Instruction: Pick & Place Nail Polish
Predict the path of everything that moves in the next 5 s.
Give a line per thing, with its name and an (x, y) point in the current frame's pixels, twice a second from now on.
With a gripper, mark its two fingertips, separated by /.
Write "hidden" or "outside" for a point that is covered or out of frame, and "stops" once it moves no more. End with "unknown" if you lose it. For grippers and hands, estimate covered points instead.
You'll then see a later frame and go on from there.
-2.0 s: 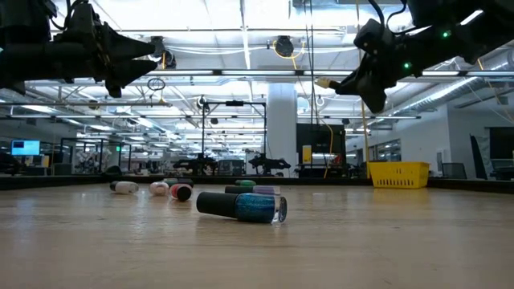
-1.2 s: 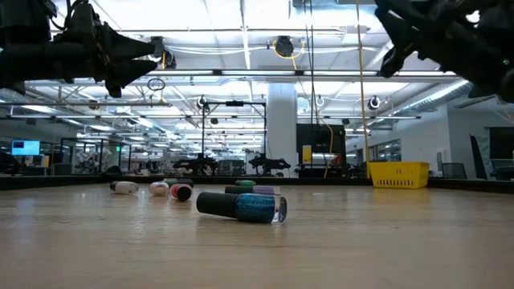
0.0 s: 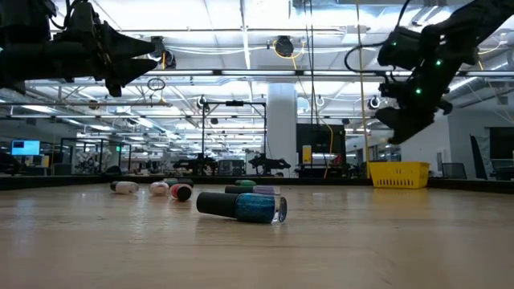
robot's left gripper: (160, 61)/(157, 46) (160, 61)/(157, 46) (160, 61)/(157, 46) (160, 61)/(157, 46) (160, 61)/(157, 46) (160, 61)/(157, 46) (160, 60)/(157, 46) (162, 72)/(162, 53) (172, 116)/(185, 112) (182, 165)/(197, 166) (184, 183)/(199, 182)
robot's right gripper: (398, 142)/(401, 141) (406, 154)/(415, 152) (364, 137)/(374, 137) (326, 87)/(327, 96) (351, 61)/(340, 77) (401, 76)/(379, 95) (417, 61)/(397, 80) (405, 66)/(388, 83) (397, 64)/(381, 79) stops

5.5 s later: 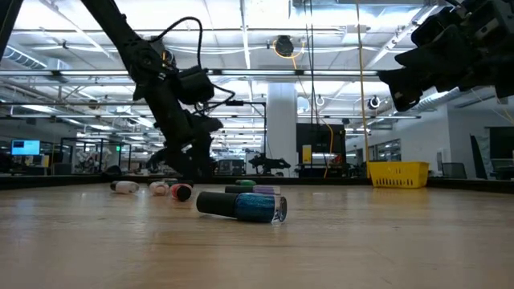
robot's left gripper: (199, 182)/(212, 176) (153, 150)/(165, 155) (151, 169)/(162, 175) (148, 174)/(158, 180) (155, 171)/(166, 175) (163, 169)/(163, 174) (163, 174)/(161, 178) (164, 183)/(159, 190) (171, 184)/(166, 190) (169, 188)/(167, 191) (165, 190)/(167, 191)
robot's right gripper: (395, 61)/(380, 76) (396, 63)/(380, 78) (396, 64)/(380, 79) (396, 64)/(381, 79) (396, 67)/(381, 82) (397, 71)/(382, 86) (397, 71)/(382, 86) stops

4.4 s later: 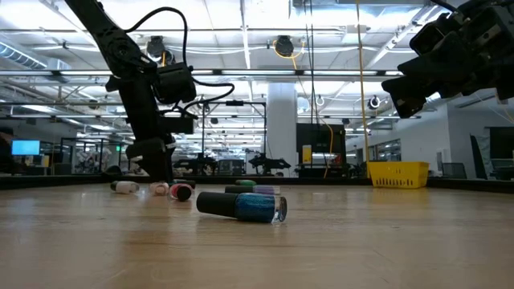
red nail polish bottle: (169, 183) (169, 183) (169, 183) (169, 182) (169, 181) (208, 131) (247, 80) (260, 6) hidden (248, 54) (234, 47)
robot's left gripper: (171, 186)/(167, 191) (166, 190)/(167, 190) (160, 190)/(167, 191) (162, 191)/(166, 191) (166, 191)/(167, 191) (203, 139)/(204, 139) (246, 87)/(246, 86) (261, 12)/(258, 7) outside (253, 61)/(254, 62) (225, 43)/(224, 47)

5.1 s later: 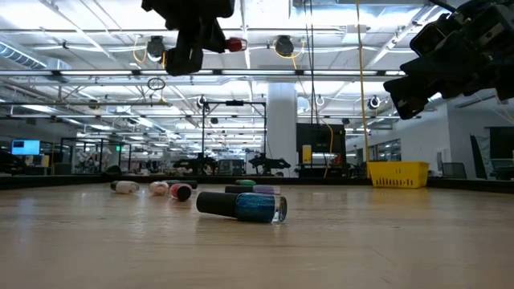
red nail polish bottle: (230, 45) (258, 65) (275, 60) (292, 55) (297, 62) (294, 67) (293, 69) (293, 70) (292, 75) (306, 98) (324, 103)
robot's left gripper: (225, 43)/(224, 46) (255, 73)/(256, 74) (270, 19)/(269, 11) (283, 63)/(282, 57) (289, 67)/(289, 60) (285, 74)/(284, 67) (285, 76)/(284, 68) (285, 76)/(284, 69) (289, 85)/(287, 66) (268, 75)/(268, 61) (237, 70)/(239, 63)
robot's right gripper: (400, 70)/(385, 86) (401, 71)/(385, 86) (399, 70)/(384, 85) (379, 59)/(366, 62) (347, 72)/(327, 70) (319, 63)/(299, 62) (310, 68)/(292, 67) (303, 67)/(295, 66) (303, 72)/(297, 71) (316, 92)/(310, 92) (331, 100)/(329, 102)

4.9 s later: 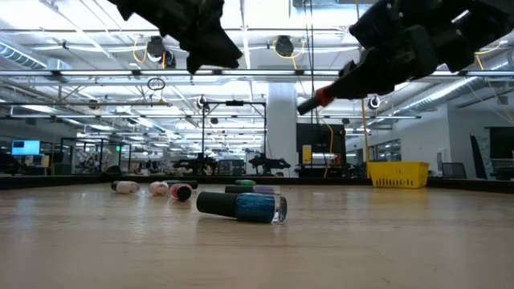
red nail polish bottle: (318, 100) (346, 116) (361, 124) (376, 130) (391, 143) (395, 153) hidden hidden hidden hidden hidden
robot's left gripper: (239, 65)/(241, 57) (232, 86)/(234, 80) (229, 94)/(232, 88) (230, 94)/(233, 88) (230, 94)/(232, 89) (230, 94)/(232, 89) (230, 94)/(232, 89) (230, 94)/(232, 89) (230, 94)/(232, 89) (230, 94)/(232, 89) (219, 111)/(217, 112)
robot's right gripper: (325, 94)/(322, 96) (354, 110)/(353, 112) (368, 114)/(370, 115) (380, 124)/(383, 125) (397, 138)/(400, 138) (398, 147)/(402, 147) (396, 152)/(400, 152) (401, 164)/(405, 164) (389, 155)/(403, 157) (361, 104)/(364, 116) (367, 51)/(361, 67)

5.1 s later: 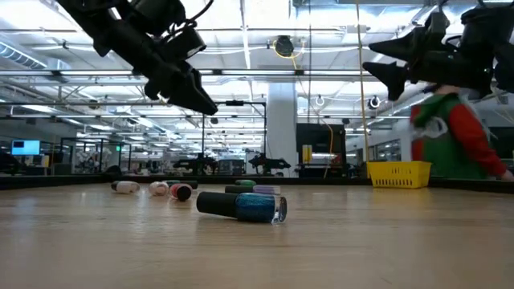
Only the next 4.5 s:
robot's left gripper: (218, 112)/(216, 114) (219, 109)/(218, 109) (213, 112)/(213, 111) (223, 125)/(224, 124) (231, 121)/(232, 117) (221, 145)/(224, 145) (195, 168)/(197, 166) (153, 174)/(157, 177) (154, 182)/(158, 183) (206, 168)/(207, 167)
robot's right gripper: (368, 47)/(362, 63) (362, 65)/(365, 75) (359, 88)/(368, 90) (354, 88)/(363, 91) (354, 50)/(355, 61) (348, 60)/(348, 70) (348, 54)/(345, 65) (350, 45)/(346, 58) stops

